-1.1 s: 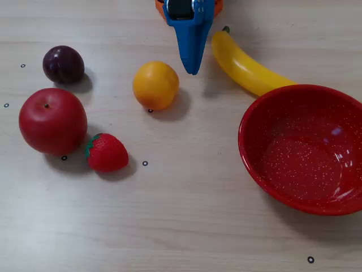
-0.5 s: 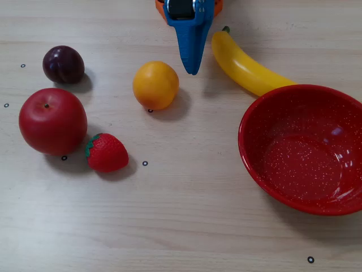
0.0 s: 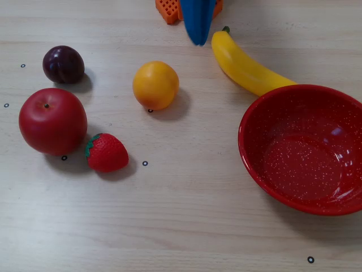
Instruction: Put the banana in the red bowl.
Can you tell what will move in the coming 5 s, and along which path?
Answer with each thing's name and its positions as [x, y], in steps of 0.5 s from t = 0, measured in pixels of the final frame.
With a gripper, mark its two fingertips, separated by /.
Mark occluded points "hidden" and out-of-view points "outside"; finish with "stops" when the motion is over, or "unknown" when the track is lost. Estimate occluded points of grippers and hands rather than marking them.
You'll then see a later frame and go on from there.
yellow banana: [256, 74] [256, 74] [255, 75] [254, 76] [253, 74] [249, 56] [245, 39] [272, 12] [297, 38] [306, 115] [304, 123]
blue gripper: [196, 45]/[202, 45] [229, 35]/[239, 29] [227, 54]/[245, 44] [225, 73]/[252, 58] [223, 86]/[255, 67] [219, 71]/[248, 53] [215, 56]/[241, 39] [239, 41]/[249, 19] [290, 73]/[282, 46] [331, 140]/[303, 112] [328, 133]/[296, 108]

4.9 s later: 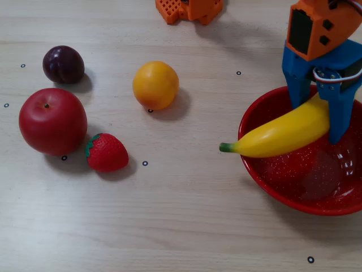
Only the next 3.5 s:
yellow banana: [303, 122] [309, 127] [316, 131] [319, 134] [319, 134] [320, 135] [322, 137] [324, 138]
blue gripper: [333, 143]/[298, 116] [307, 94]/[287, 76] [280, 44]/[276, 37] [245, 33]/[247, 31] [202, 47]/[206, 47] [183, 57]/[188, 57] [180, 62]/[185, 63] [177, 66]/[183, 67]

